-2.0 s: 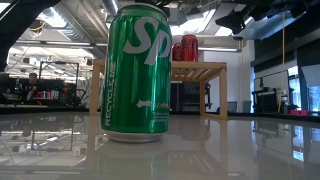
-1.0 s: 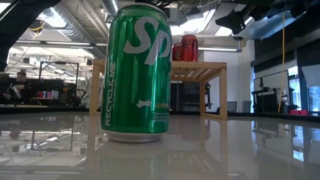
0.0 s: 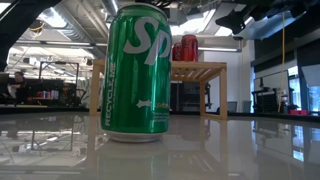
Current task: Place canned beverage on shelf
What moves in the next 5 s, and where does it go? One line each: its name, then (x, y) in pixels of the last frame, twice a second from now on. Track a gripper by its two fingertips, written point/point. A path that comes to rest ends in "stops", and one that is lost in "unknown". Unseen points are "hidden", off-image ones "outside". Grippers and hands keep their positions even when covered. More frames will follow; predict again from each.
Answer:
robot's left gripper: (156, 47)/(165, 44) (158, 42)/(167, 39) (158, 31)/(167, 27) (152, 4)/outside outside (138, 13)/(147, 5) (137, 26)/(147, 19) (139, 24)/(149, 16) stops
robot's right gripper: (234, 4)/(216, 24) (234, 4)/(216, 24) (229, 9)/(215, 27) (223, 16)/(213, 29) (219, 20)/(212, 30) (214, 34)/(214, 40) (203, 51)/(206, 55) (195, 55)/(198, 59) (193, 55)/(195, 59) (192, 49)/(193, 54) (192, 52)/(195, 56)

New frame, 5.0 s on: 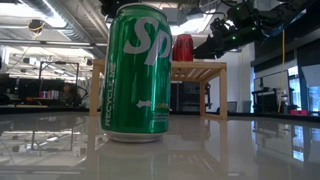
green Sprite can: (137, 74) (137, 74) (137, 74) (137, 74) (137, 74) (137, 75) (137, 77) (137, 79) (137, 79) (137, 79) (146, 81)
robot's left gripper: (139, 24)/(149, 16) (143, 24)/(151, 7) (148, 20)/outside (130, 20)/outside (116, 24)/outside (109, 84)/(114, 42) (132, 94)/(151, 69) (118, 104)/(130, 99) (115, 90)/(129, 70) (123, 86)/(142, 63) (102, 95)/(121, 89)
robot's right gripper: (192, 52)/(195, 56) (201, 45)/(203, 51) (211, 39)/(212, 46) (218, 27)/(214, 40) (223, 18)/(214, 35) stops

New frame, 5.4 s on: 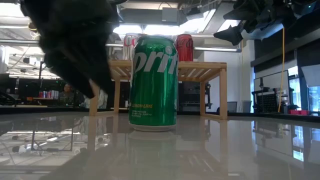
green Sprite can: (154, 84) (154, 84) (154, 84) (154, 84) (154, 84) (154, 84) (154, 84) (161, 75) (179, 51) (189, 27) (174, 33)
robot's left gripper: (103, 95)/(121, 92) (101, 89)/(114, 70) (137, 27)/outside (159, 38)/(166, 15) (163, 62)/(168, 40) (161, 83)/(165, 71) (164, 80)/(171, 68) (166, 78)/(171, 68) (187, 47)/(196, 31) (190, 24)/(198, 12) (174, 32)/(182, 23)

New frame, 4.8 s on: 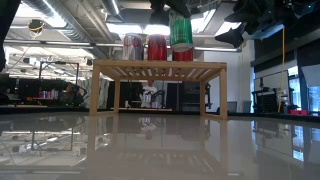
green Sprite can: (181, 29) (163, 38) (161, 40) stops
robot's left gripper: (181, 27)/(190, 17) (166, 35)/(174, 28) (161, 38)/(169, 32) (160, 42)/(169, 36) (158, 43)/(169, 37) (158, 43)/(169, 37) (160, 39)/(171, 31) (159, 34)/(169, 27) (155, 21)/(165, 11) outside outside
robot's right gripper: (225, 21)/(216, 38) (224, 21)/(216, 38) (224, 21)/(216, 38) (225, 21)/(216, 38) (225, 21)/(216, 38) (225, 21)/(216, 38) (225, 21)/(216, 39) (225, 21)/(216, 38) (225, 21)/(216, 38) (225, 23)/(216, 40) (227, 17)/(221, 28)

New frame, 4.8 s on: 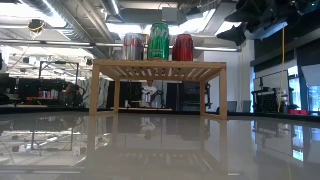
robot's right gripper: (224, 22)/(217, 37) (237, 4)/(234, 9) (258, 2)/(258, 3) (252, 26)/(252, 26) (248, 43)/(248, 43) (249, 41)/(249, 41) (244, 57)/(244, 57) (245, 64)/(245, 64) stops

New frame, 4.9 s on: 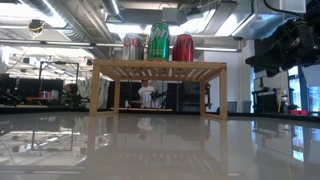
silver Diet Coke can: hidden hidden hidden hidden hidden hidden (55, 35) (115, 24) (123, 26) (123, 30) (122, 33)
robot's left gripper: outside outside outside outside outside outside (62, 31)/(62, 12) (122, 23)/(130, 8) (121, 25)/(128, 14) (121, 29)/(128, 20) (121, 31)/(126, 24)

